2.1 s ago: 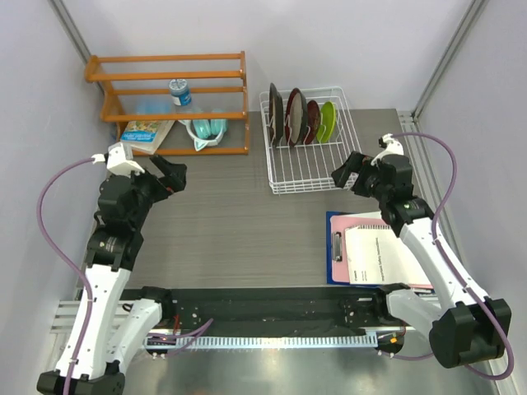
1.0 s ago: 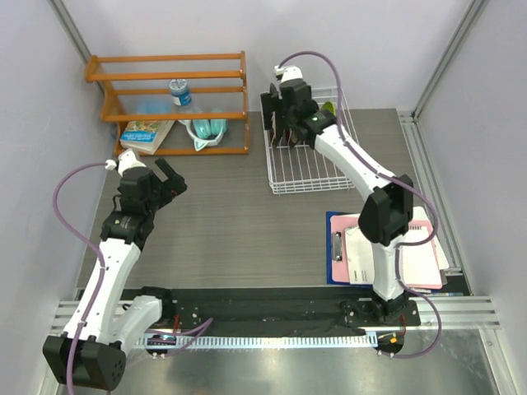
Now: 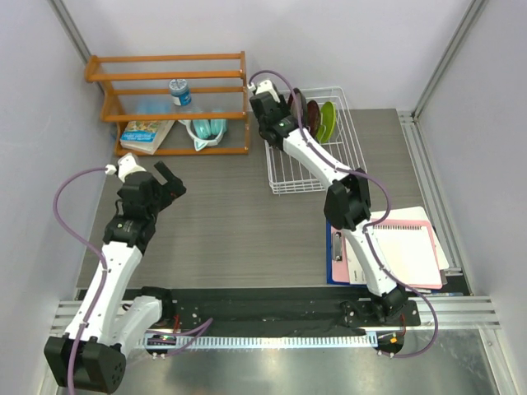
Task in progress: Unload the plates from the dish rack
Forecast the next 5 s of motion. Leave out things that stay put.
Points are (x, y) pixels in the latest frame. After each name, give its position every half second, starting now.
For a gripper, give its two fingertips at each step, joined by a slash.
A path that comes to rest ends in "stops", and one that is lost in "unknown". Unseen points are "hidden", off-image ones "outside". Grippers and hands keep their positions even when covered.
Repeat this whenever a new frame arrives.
brown-rimmed cream plate: (276, 114) (278, 119) (276, 116) (276, 112) (272, 111) (269, 144) (251, 177) (238, 197) (238, 197) (223, 212) (211, 218)
robot's left gripper: (154, 197)/(179, 180) (156, 198)/(181, 181) (158, 199)/(182, 182) (158, 199)/(183, 182) (163, 196)/(187, 181) (174, 192)/(197, 181) (193, 199)/(212, 190) (208, 196)/(214, 193) (210, 195)/(211, 194) (197, 207)/(198, 206) (186, 217)/(187, 216)
robot's right gripper: (277, 122)/(288, 117) (283, 114)/(284, 113) (280, 110)/(282, 110) (287, 108)/(288, 108) (298, 99)/(300, 99) (293, 140)/(295, 140) (277, 183)/(279, 183) (263, 196)/(265, 196) (262, 195)/(266, 196) (272, 176)/(287, 181) (281, 173)/(296, 178)

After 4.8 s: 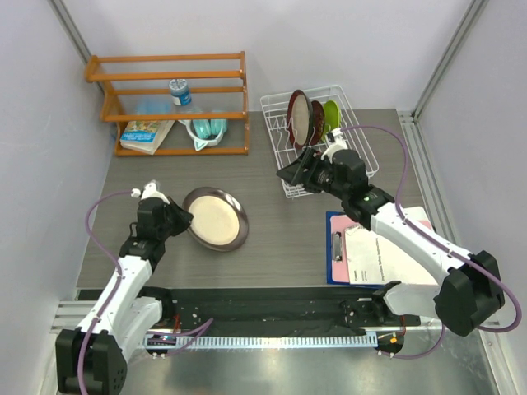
brown-rimmed cream plate: (215, 219) (205, 217) stops
red-rimmed cream plate: (301, 118) (301, 118) (301, 118) (301, 118) (301, 118) (300, 118) (297, 119) (295, 118) (296, 114) (300, 108) (288, 120)
robot's left gripper: (190, 215)/(191, 214) (177, 217)/(178, 216) (172, 219)/(177, 215) (167, 227)/(177, 219) (171, 218)/(189, 205) (173, 209)/(192, 196) (175, 210)/(193, 198) (175, 210)/(193, 198) (175, 210)/(194, 197) (177, 209)/(195, 196) (182, 205)/(200, 194)
robot's right gripper: (279, 172)/(295, 177) (287, 173)/(304, 179) (293, 155)/(313, 159) (301, 148)/(321, 152) (301, 117)/(322, 118) (306, 115)/(311, 114) (299, 116)/(304, 115) (301, 117)/(306, 116) (303, 114)/(309, 112) (312, 107)/(318, 106) (300, 114)/(306, 113)

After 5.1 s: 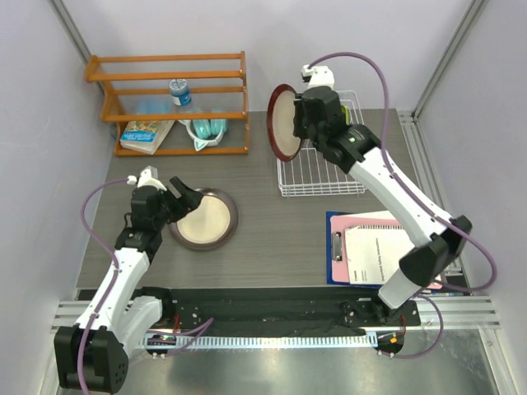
red-rimmed cream plate: (285, 123) (260, 167) (246, 178) (246, 180) (241, 190) (233, 196) (234, 194) (238, 192) (241, 190) (239, 190) (236, 193)
robot's left gripper: (183, 205)/(201, 194) (187, 200)/(204, 191) (199, 201)/(215, 194) (189, 197)/(206, 190) (199, 198)/(214, 191) (204, 197)/(216, 191) (208, 197)/(209, 197) (212, 198)/(216, 196) (216, 193)/(216, 192) (213, 190)/(214, 190) (208, 197)/(208, 196)
robot's right gripper: (298, 119)/(305, 118) (277, 166)/(282, 168) (263, 177)/(265, 179) (267, 175)/(269, 178) (258, 187)/(261, 189) (249, 192)/(252, 194) (250, 190)/(253, 192) (253, 190)/(256, 192) (255, 187)/(259, 189) (254, 185)/(257, 187) (247, 187)/(253, 192)

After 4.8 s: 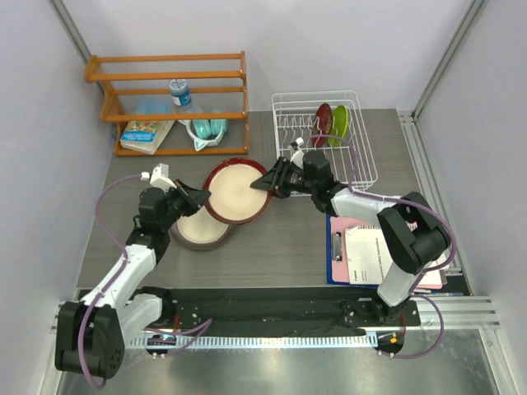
red-rimmed cream plate: (237, 191) (235, 195) (232, 198) (229, 201) (225, 204) (214, 208) (204, 211) stops
robot's left gripper: (209, 193)/(210, 192) (206, 198)/(207, 197) (202, 199)/(203, 199) (197, 200)/(197, 200) (195, 203)/(196, 203) (188, 208)/(189, 207) (175, 212)/(176, 212) (172, 217)/(174, 216) (171, 220)/(174, 218) (164, 216)/(180, 203) (167, 193)/(186, 179)
robot's right gripper: (250, 186)/(255, 189) (245, 188)/(252, 193) (241, 189)/(248, 197) (238, 188)/(244, 197) (245, 184)/(257, 189) (254, 183)/(270, 186) (259, 181)/(275, 182) (272, 177)/(291, 177) (288, 164)/(308, 167) (312, 141)/(335, 146) (321, 120)/(343, 122)

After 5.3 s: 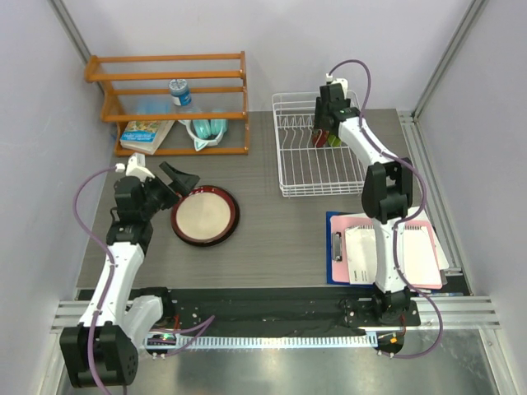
small red floral plate: (323, 125) (323, 125) (323, 124) hidden (276, 172) (252, 182) (245, 183) (227, 193) (206, 208) (207, 210) (210, 212)
robot's left gripper: (180, 189)/(197, 176) (186, 194)/(202, 180) (190, 198)/(206, 184) (190, 193)/(206, 180) (205, 189)/(218, 179) (226, 194)/(238, 187) (234, 187)/(234, 187) (206, 199)/(207, 198) (192, 216)/(194, 215) (184, 224)/(196, 215) (190, 212)/(206, 201)
robot's right gripper: (322, 124)/(339, 125) (331, 123)/(332, 123) (328, 121)/(330, 121) (332, 111)/(335, 111) (305, 160)/(307, 160) (265, 185)/(267, 185) (262, 183)/(264, 183) (260, 183)/(277, 186) (270, 182)/(287, 184) (309, 158)/(328, 163) (329, 126)/(348, 130)

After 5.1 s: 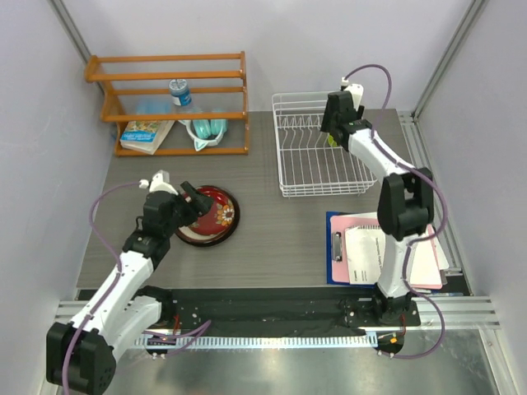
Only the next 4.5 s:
small green plate: (338, 126) (338, 126) (337, 125) (339, 112) (306, 155) (258, 189) (240, 198) (240, 200) (215, 204) (208, 208)
robot's left gripper: (196, 208)/(212, 198) (220, 200)/(233, 194) (223, 199)/(236, 193) (223, 200)/(236, 194) (220, 196)/(236, 189) (220, 204)/(236, 197) (226, 198)/(231, 196) (226, 196)/(226, 195) (195, 200)/(196, 199) (194, 207)/(195, 206)
robot's right gripper: (331, 125)/(349, 129) (346, 120)/(347, 120) (347, 119)/(348, 119) (360, 96)/(361, 96) (320, 152)/(321, 152) (274, 182)/(275, 182) (257, 192)/(257, 193) (247, 193)/(259, 196) (258, 188)/(275, 190) (262, 191)/(281, 192)

